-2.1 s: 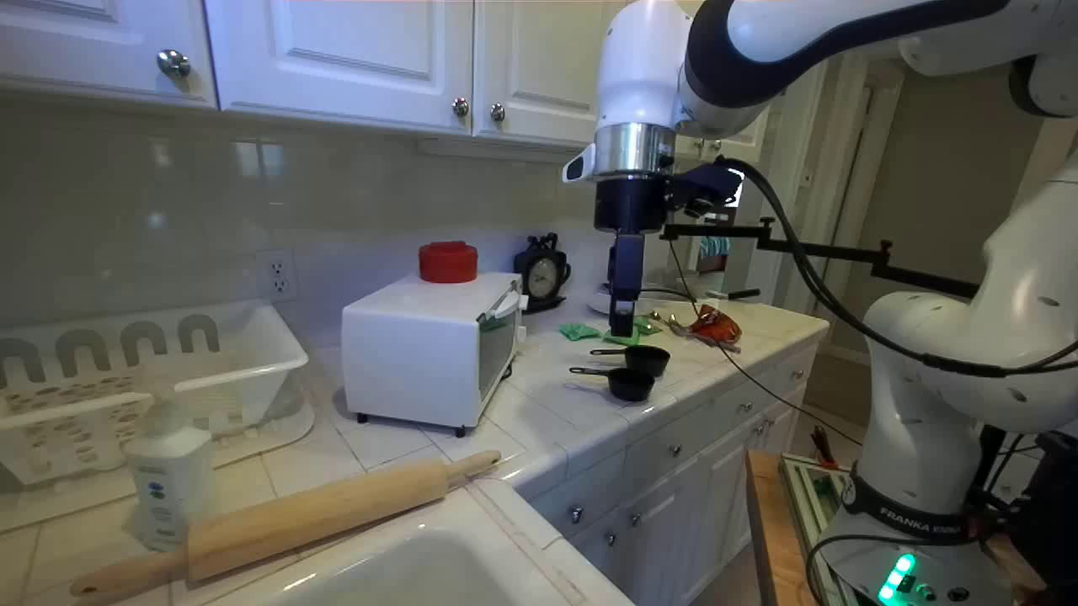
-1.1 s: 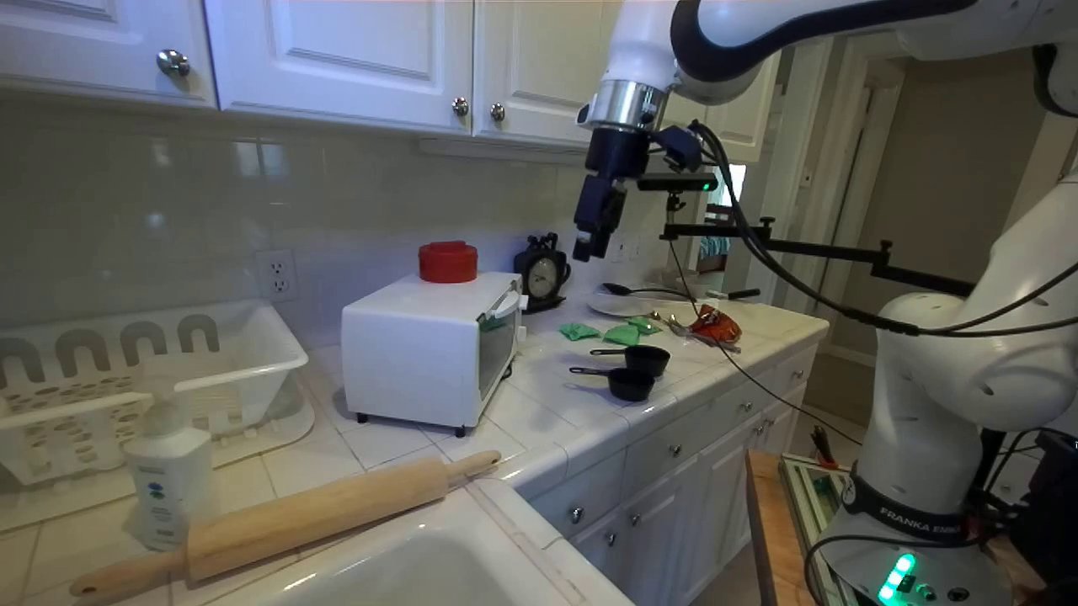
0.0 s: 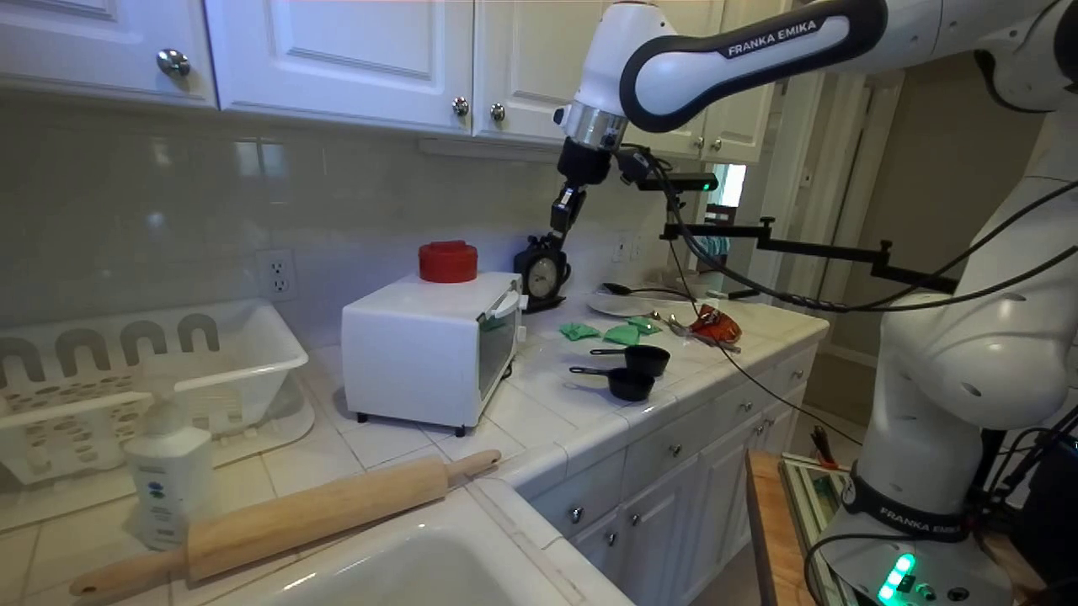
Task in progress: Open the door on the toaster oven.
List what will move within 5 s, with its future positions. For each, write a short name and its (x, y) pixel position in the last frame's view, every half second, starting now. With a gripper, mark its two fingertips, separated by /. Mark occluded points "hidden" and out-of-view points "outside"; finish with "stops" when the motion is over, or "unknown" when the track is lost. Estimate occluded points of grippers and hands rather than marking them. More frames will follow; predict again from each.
gripper: (555, 247)/(554, 247) (550, 249)/(550, 249) (549, 249)/(549, 249) (543, 266)/(543, 266) (536, 282)/(536, 282) (527, 288)/(526, 288) (513, 288)/(513, 288) (510, 290)/(509, 290) (510, 292)/(510, 292) (511, 295)/(511, 295) (521, 299)/(521, 299)

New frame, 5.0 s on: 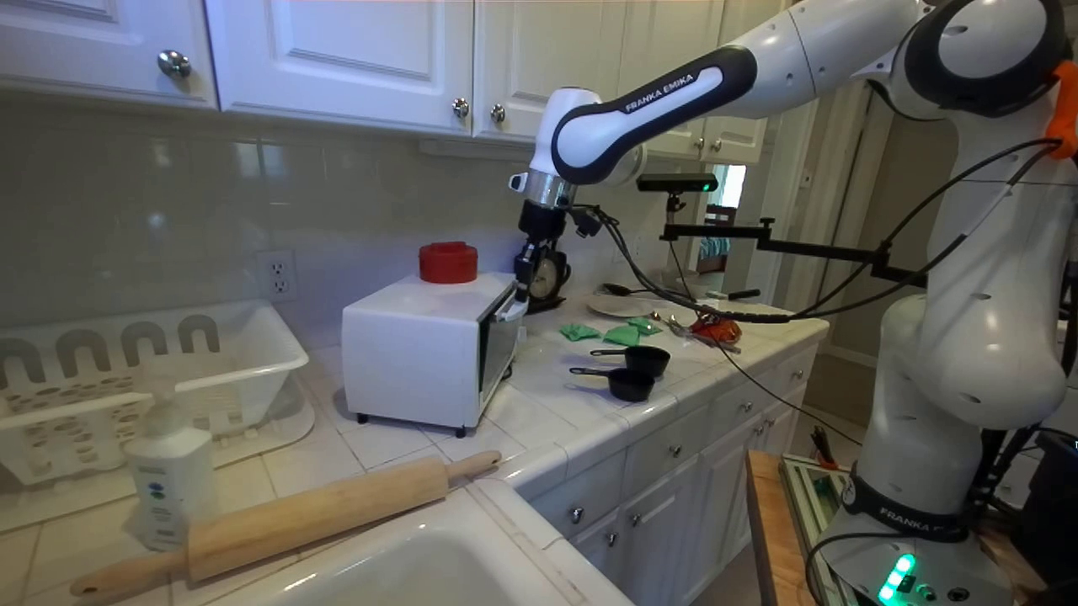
gripper: (521, 299)/(521, 299) (549, 311)/(549, 311) (576, 334)/(576, 334) (588, 351)/(588, 351) (581, 338)/(581, 339) (539, 278)/(539, 278) (523, 271)/(523, 271) (517, 288)/(517, 289) stops

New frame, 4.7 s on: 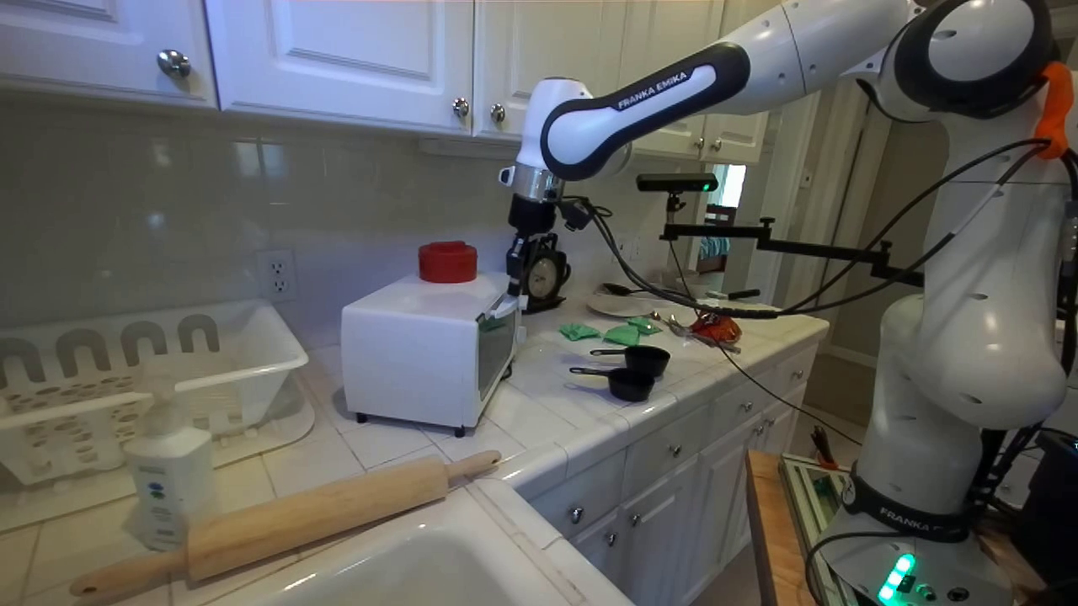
round red container: (448, 261) (448, 261) (448, 261) (448, 261) (448, 261) (441, 261) (433, 260) stops
gripper: (514, 293)/(514, 293) (513, 296)/(513, 296) (518, 298)/(517, 298) (535, 304)/(535, 305) (553, 316)/(553, 316) (574, 339)/(574, 339) (579, 368)/(579, 368) (576, 381)/(576, 382) (581, 376)/(581, 376) (592, 363)/(592, 363) (625, 309)/(623, 313)

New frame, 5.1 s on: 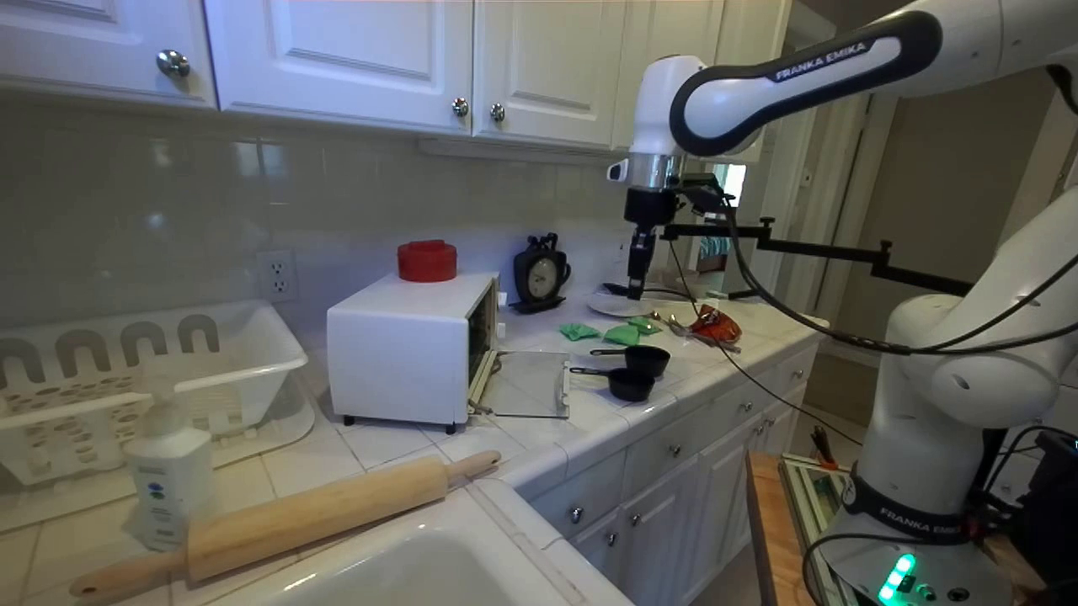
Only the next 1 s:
gripper: (635, 294)/(632, 299) (651, 240)/(640, 248) (644, 225)/(628, 233)

